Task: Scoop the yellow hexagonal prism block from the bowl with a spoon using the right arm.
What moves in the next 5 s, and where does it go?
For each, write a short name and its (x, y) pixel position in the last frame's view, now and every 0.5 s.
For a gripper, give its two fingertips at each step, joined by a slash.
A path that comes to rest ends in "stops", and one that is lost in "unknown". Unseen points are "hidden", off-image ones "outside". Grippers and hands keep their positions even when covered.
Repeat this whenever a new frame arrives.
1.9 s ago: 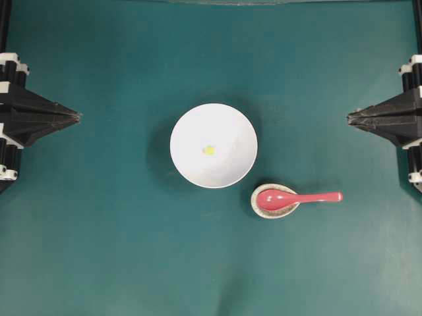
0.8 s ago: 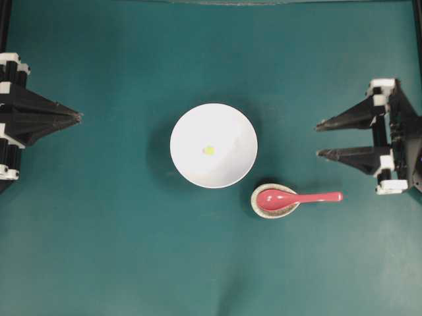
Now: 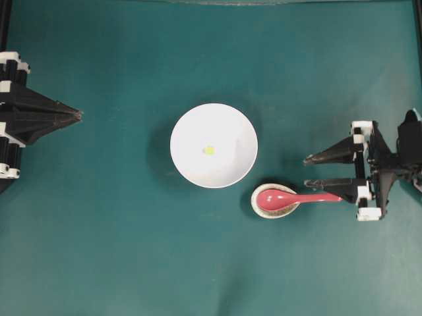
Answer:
red spoon: (295, 199) (295, 199) (295, 199) (295, 199) (294, 193) (291, 179) (278, 159) (262, 144) (244, 142) (240, 143) (235, 142)
right gripper: (304, 161)/(304, 183) (297, 186)/(299, 207) (299, 188)/(301, 206) (302, 190)/(303, 205) (304, 186)/(304, 199) (306, 173)/(305, 186) (293, 152)/(292, 164) (277, 135)/(275, 145) (257, 132)/(256, 142) (252, 133)/(251, 142) (247, 133)/(246, 142)

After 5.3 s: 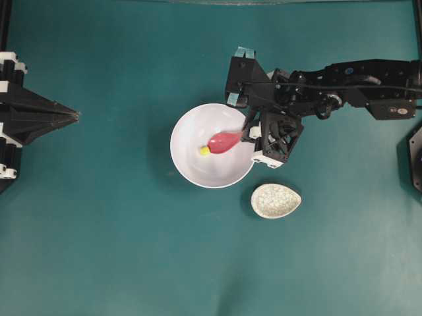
red spoon: (230, 140) (221, 133) (214, 128) (219, 131) (234, 141) (239, 148) (232, 149) (225, 150) (216, 143) (223, 138) (254, 158)
yellow hexagonal block: (204, 151) (202, 152) (202, 152) (202, 152) (202, 152) (202, 152) (201, 151) (200, 151) (189, 144) (206, 149) (210, 149)
left gripper: (79, 115)/(79, 118) (79, 115)/(79, 118) (80, 115)/(80, 119) (85, 116)/(85, 120) (89, 119)/(89, 123) (92, 119)/(92, 123) (94, 116)/(94, 120) (97, 113)/(97, 117) stops
right gripper: (243, 131)/(241, 140) (234, 125)/(232, 133) (228, 120)/(226, 130) (235, 123)/(232, 132) (248, 132)/(246, 140) (251, 138)/(249, 146) (244, 140)/(242, 148) (236, 141)/(235, 149) (231, 135)/(230, 144) (241, 129)/(240, 138) (276, 150)/(274, 160)

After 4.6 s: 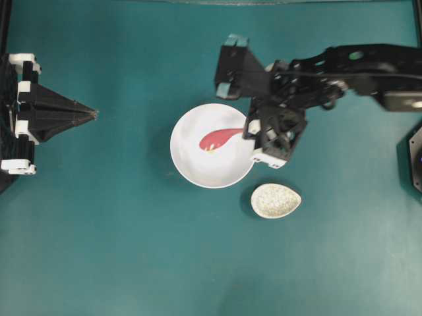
red spoon: (226, 137) (260, 163) (276, 180) (287, 194) (291, 197) stops
right gripper: (244, 128)/(243, 137) (283, 155)/(281, 165) (299, 172)/(296, 183) (309, 188)/(305, 198) (311, 190)/(307, 202) (310, 189)/(307, 203) (307, 185)/(306, 203) (303, 181)/(304, 203) (298, 183)/(300, 206) (302, 187)/(303, 210) (303, 187)/(304, 210)

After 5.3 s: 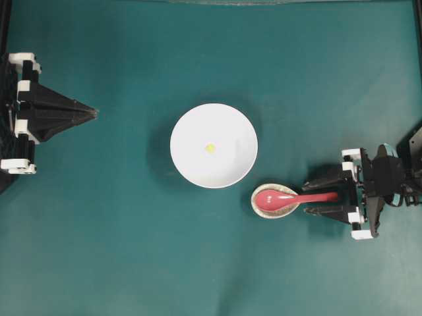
red spoon: (293, 199) (292, 200) (284, 177) (268, 149) (255, 145) (246, 145) (240, 142) (234, 146) (224, 143) (214, 136) (207, 130)
yellow hexagonal block: (210, 148) (210, 148) (210, 148) (210, 148) (210, 148) (210, 148) (210, 148) (209, 148) (200, 143) (189, 136) (184, 130)
left gripper: (97, 112)/(97, 116) (96, 111)/(96, 115) (95, 105)/(95, 109) (100, 103)/(100, 107) (105, 103)/(105, 107) stops
right gripper: (303, 187)/(304, 210) (303, 191)/(305, 206) (299, 170)/(298, 182) (287, 141)/(285, 152) (272, 136)/(271, 145) (261, 136)/(259, 143) (253, 134)/(251, 142) (246, 138)/(245, 145) (236, 136)/(235, 143) (227, 129)/(225, 137) (222, 123)/(220, 131)

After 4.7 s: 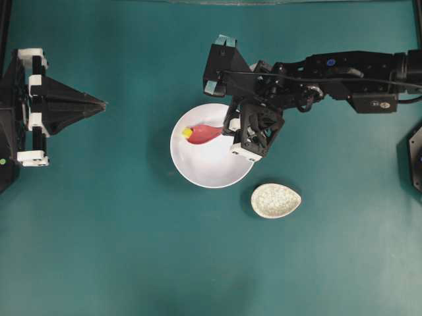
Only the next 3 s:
red spoon: (210, 133) (205, 128) (197, 99) (208, 74) (227, 59) (230, 67) (233, 76)
yellow hexagonal block: (187, 133) (183, 128) (175, 100) (188, 75) (211, 60) (215, 69) (219, 77)
right gripper: (224, 126)/(222, 134) (220, 121)/(218, 129) (217, 91)/(215, 103) (232, 68)/(230, 82) (252, 56)/(250, 69) (255, 63)/(252, 77) (257, 71)/(255, 84)

